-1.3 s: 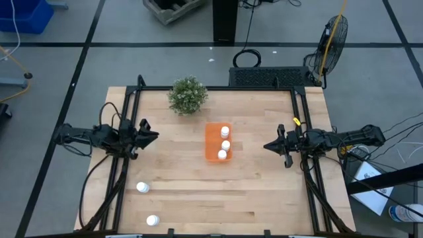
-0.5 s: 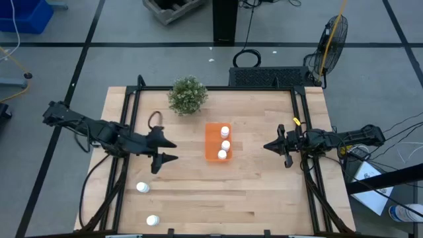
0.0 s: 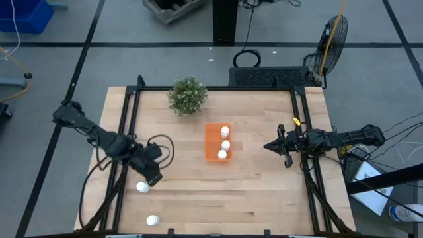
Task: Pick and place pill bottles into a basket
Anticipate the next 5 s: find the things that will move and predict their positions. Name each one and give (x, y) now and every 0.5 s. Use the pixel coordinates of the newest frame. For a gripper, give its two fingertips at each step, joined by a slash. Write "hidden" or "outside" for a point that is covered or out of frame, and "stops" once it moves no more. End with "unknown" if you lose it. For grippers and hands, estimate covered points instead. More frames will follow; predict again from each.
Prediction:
white pill bottle: (143, 187) (143, 187) (143, 187) (143, 187) (143, 187) (143, 187) (143, 187) (144, 188) (148, 184) (161, 169) (178, 150)
robot's left gripper: (153, 166)/(159, 174) (143, 177)/(149, 185) (140, 184)/(147, 192) (140, 185)/(147, 193) (140, 184)/(147, 192) (140, 183)/(147, 191) (138, 185)/(145, 193) (140, 187)/(145, 193) (145, 183)/(149, 188) (158, 166)/(162, 172) (175, 148)/(177, 154)

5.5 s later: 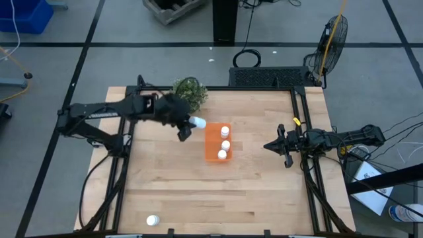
white pill bottle: (197, 122) (207, 128) (213, 132) hidden hidden hidden (210, 132) stops
robot's left gripper: (193, 119)/(196, 125) (210, 122)/(212, 128) (209, 127)/(211, 132) (209, 129)/(210, 136) (208, 125)/(210, 135) (205, 129)/(207, 140) (188, 165)/(189, 178) (172, 192)/(175, 206) (152, 203)/(158, 217) (150, 208)/(156, 222) (147, 215)/(154, 228)

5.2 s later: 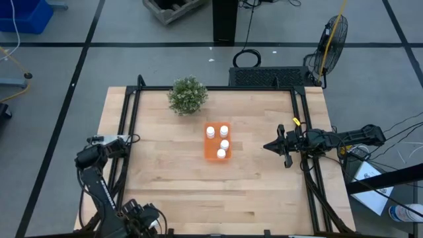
white pill bottle: (153, 220) (153, 220) (153, 220) hidden hidden hidden hidden (207, 142) (211, 140) hidden hidden
robot's left gripper: (145, 213)/(153, 226) (147, 215)/(154, 227) (148, 214)/(155, 226) (151, 215)/(155, 223) (155, 213)/(159, 220) (171, 197)/(174, 205) (189, 166)/(192, 174) (204, 134)/(208, 141) (207, 133)/(211, 139) (207, 139)/(211, 145) (207, 138)/(212, 146)

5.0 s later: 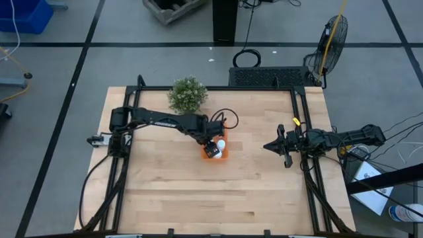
robot's left gripper: (207, 138)/(212, 146) (210, 131)/(215, 141) (198, 135)/(198, 135) (181, 129)/(181, 129) (186, 148)/(186, 148) (185, 150)/(185, 151) (177, 149)/(177, 149) (170, 147)/(170, 148) (166, 142)/(166, 143) stops

